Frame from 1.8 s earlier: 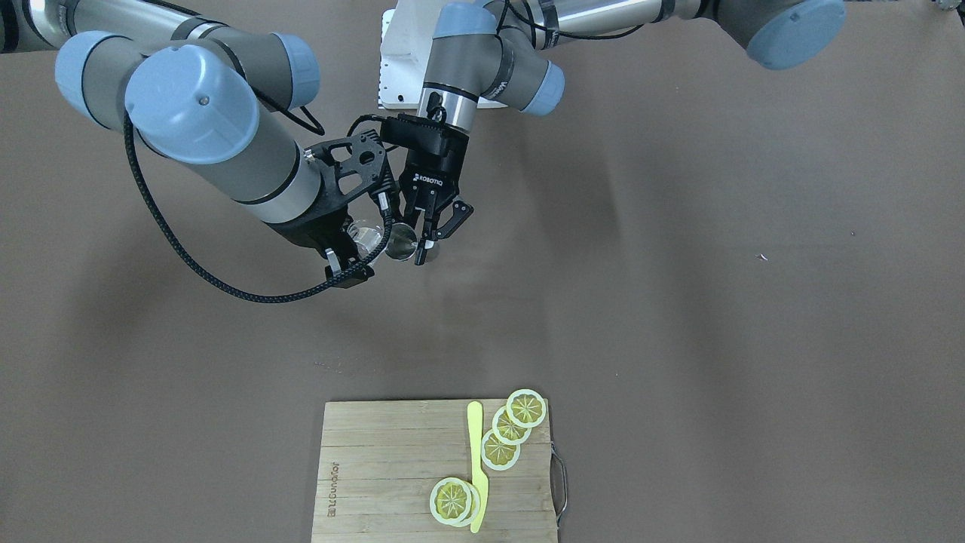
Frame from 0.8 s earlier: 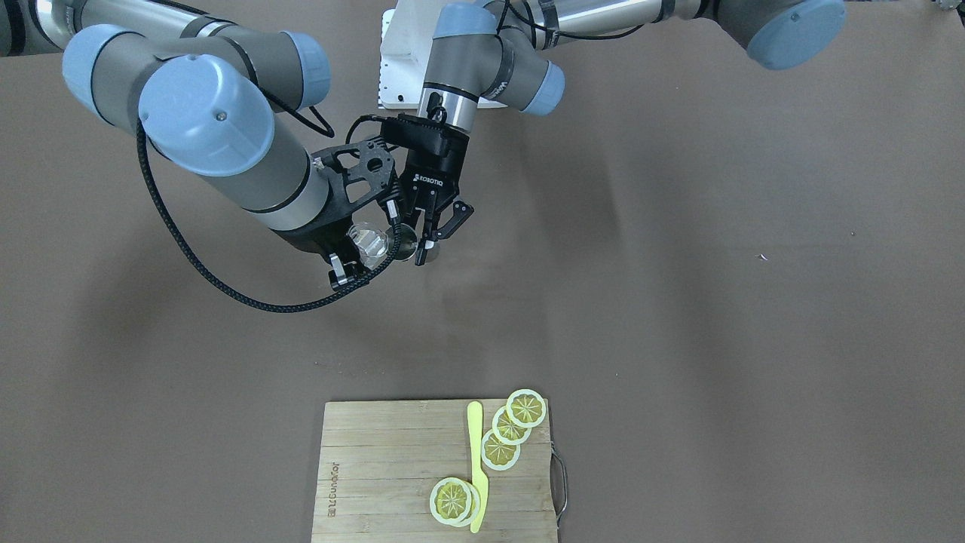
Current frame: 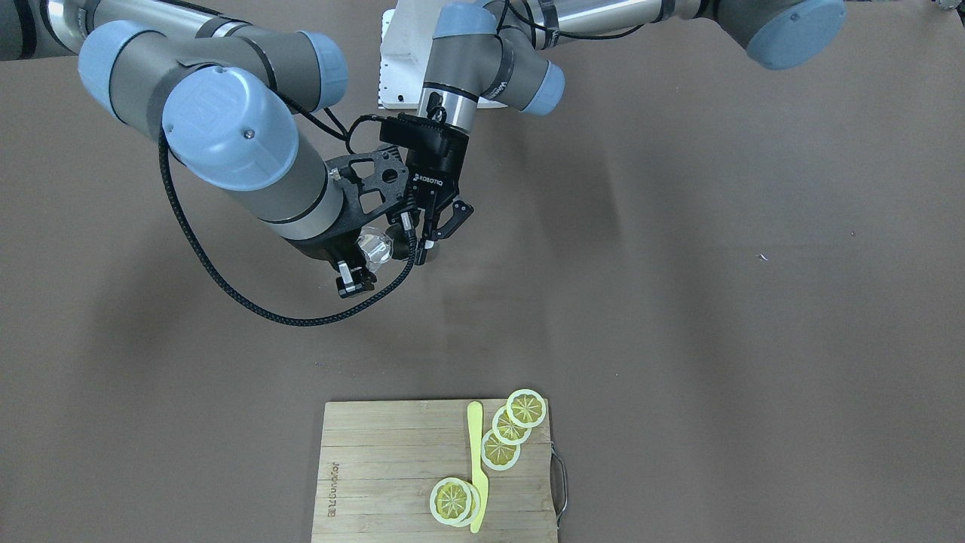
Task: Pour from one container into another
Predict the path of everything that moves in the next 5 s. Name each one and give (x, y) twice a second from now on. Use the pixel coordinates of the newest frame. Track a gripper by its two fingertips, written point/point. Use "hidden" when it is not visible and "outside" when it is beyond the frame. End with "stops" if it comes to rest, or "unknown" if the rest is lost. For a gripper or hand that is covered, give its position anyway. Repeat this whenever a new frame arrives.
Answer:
small clear glass cup: (374, 247) (371, 247) (368, 247) (375, 244) (384, 240) (387, 239) (385, 241) (373, 242) (355, 243) (304, 247) (247, 253)
metal double-cone jigger: (410, 244) (410, 244) (410, 244) (410, 246) (410, 248) (410, 250) (410, 251) (411, 252) (412, 252) (430, 255) (492, 255)
robot's left gripper: (417, 267)/(404, 263) (417, 267)/(404, 263) (417, 267)/(404, 263) (418, 268)/(405, 264) (419, 270)/(406, 266) (420, 275)/(407, 271) (420, 275)/(407, 272) (419, 275)/(406, 272) (419, 276)/(406, 272) (427, 278)/(414, 274) (489, 274)/(474, 273)
robot's right gripper: (363, 249)/(372, 281) (360, 248)/(368, 281) (356, 246)/(365, 279) (351, 246)/(361, 279) (367, 241)/(377, 274) (374, 238)/(385, 270) (372, 239)/(383, 271) (362, 247)/(373, 280) (346, 247)/(357, 279) (304, 247)/(313, 280) (245, 253)/(251, 287)

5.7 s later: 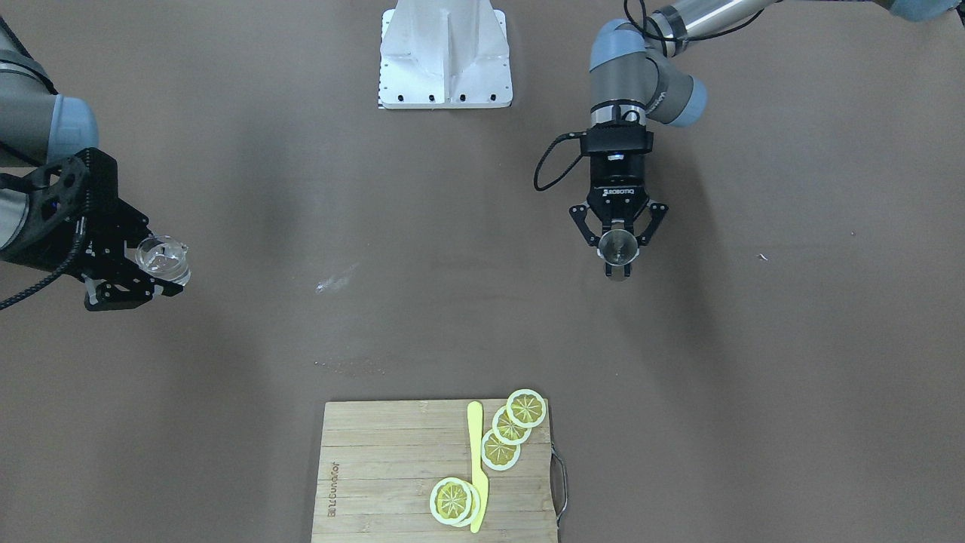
small clear glass cup: (164, 261) (125, 285) (121, 291) (138, 285) (156, 280) (171, 267) (186, 253) (201, 239) (206, 233) (208, 229) (211, 224)
metal double-cone jigger: (617, 252) (703, 239) (751, 235) (775, 237) (800, 240) (799, 236) (794, 232) (788, 228) (781, 229) (774, 230) (766, 231)
robot's left gripper: (625, 279)/(610, 279) (712, 264)/(698, 263) (770, 250)/(756, 249) (801, 255)/(788, 254) (809, 260)/(796, 261) (810, 256)/(797, 257) (805, 250)/(791, 251) (800, 248)/(787, 251) (786, 246)/(774, 248) (776, 244)/(764, 246) (772, 249)/(760, 251)
robot's right gripper: (178, 257)/(181, 290) (133, 279)/(133, 311) (125, 294)/(123, 325) (131, 288)/(126, 319) (172, 277)/(167, 305) (194, 256)/(188, 282) (200, 237)/(195, 263) (221, 233)/(216, 258) (231, 229)/(227, 253) (232, 223)/(228, 247) (228, 217)/(224, 241)

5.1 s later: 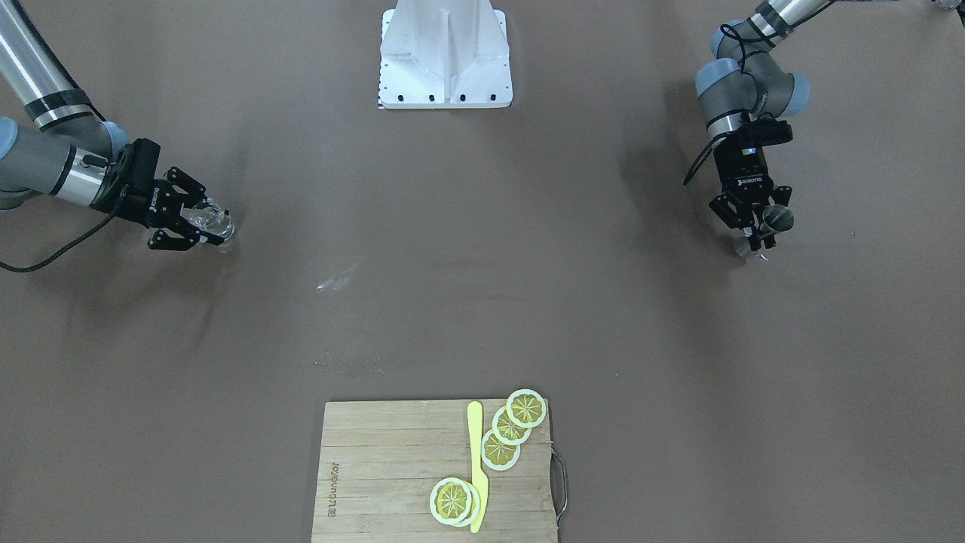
robot's left gripper: (771, 250)/(759, 251) (769, 250)/(758, 252) (765, 249)/(753, 251) (773, 242)/(737, 247) (777, 221)/(727, 225) (799, 178)/(747, 178) (827, 166)/(775, 163) (883, 167)/(831, 162) (904, 172)/(857, 165) (888, 168)/(847, 156) (892, 174)/(863, 167)
robot's right gripper: (228, 217)/(224, 240) (228, 216)/(224, 240) (227, 208)/(221, 245) (225, 203)/(218, 247) (224, 203)/(217, 247) (217, 208)/(208, 253) (206, 212)/(196, 258) (206, 205)/(194, 251) (180, 203)/(159, 254) (102, 224)/(52, 280) outside

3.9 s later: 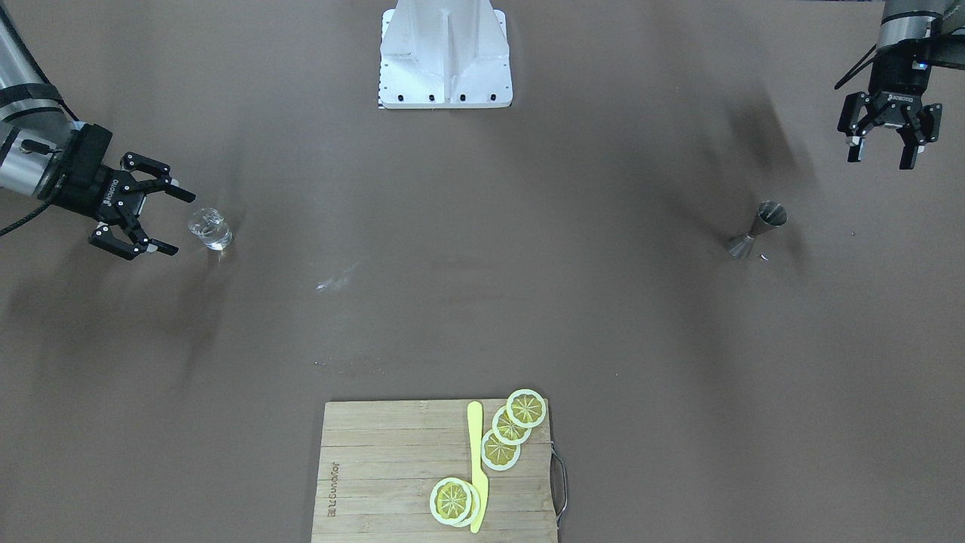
robot's left gripper: (904, 171)/(855, 164) (894, 171)/(851, 160) (885, 173)/(852, 162) (909, 175)/(882, 173) (963, 173)/(926, 168) outside outside outside outside outside outside
robot's right gripper: (193, 202)/(177, 251) (127, 214)/(88, 269) (11, 269)/outside outside outside outside outside outside outside stops

